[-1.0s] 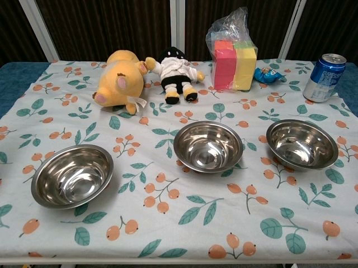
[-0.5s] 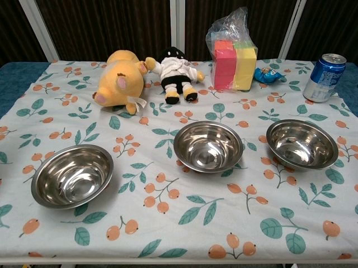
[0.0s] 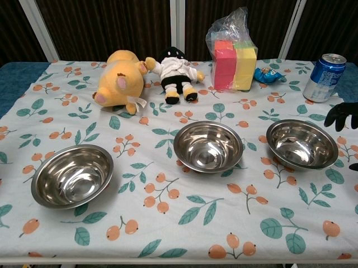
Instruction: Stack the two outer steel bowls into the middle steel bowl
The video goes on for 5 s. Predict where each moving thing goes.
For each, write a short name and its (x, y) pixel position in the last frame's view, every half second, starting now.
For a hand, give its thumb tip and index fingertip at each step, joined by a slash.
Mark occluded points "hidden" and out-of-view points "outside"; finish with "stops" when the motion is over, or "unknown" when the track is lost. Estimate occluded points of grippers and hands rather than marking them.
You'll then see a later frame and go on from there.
steel bowl: (302, 145) (302, 145) (299, 142) (298, 137) (298, 125) (253, 113) (210, 137) (206, 146) stops
left robot hand: outside outside outside outside outside outside outside outside (0, 204)/(32, 146) (11, 222)/(63, 171) (36, 217)/(76, 183)
right robot hand: (350, 167)/(338, 130) (326, 175)/(317, 145) (307, 169)/(306, 153) (299, 165)/(304, 156) (297, 152)/(306, 144) (256, 145)/(266, 136) (229, 159)/(224, 148) (241, 153)/(219, 118) (272, 92)/(253, 47) (297, 65)/(282, 16) (307, 65)/(294, 18)

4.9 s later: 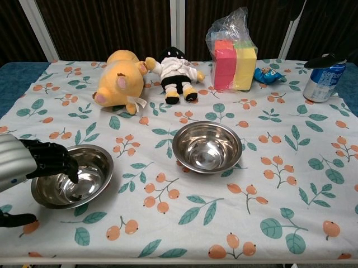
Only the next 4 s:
steel bowl: (73, 177) (73, 177) (75, 177) (86, 178) (100, 163) (157, 132) (204, 131) (206, 142) (206, 147)
left robot hand: (34, 218)/(76, 181) (44, 215)/(77, 190) (58, 208)/(68, 197) (64, 206)/(66, 198) (75, 193)/(78, 185) (131, 159)/(133, 152) (176, 156)/(180, 146) (166, 153)/(182, 131) (107, 130)/(139, 93)
right robot hand: (305, 65)/(293, 19) (315, 64)/(299, 12) (323, 63)/(303, 7) (328, 64)/(314, 6) (330, 61)/(319, 3) outside outside outside outside

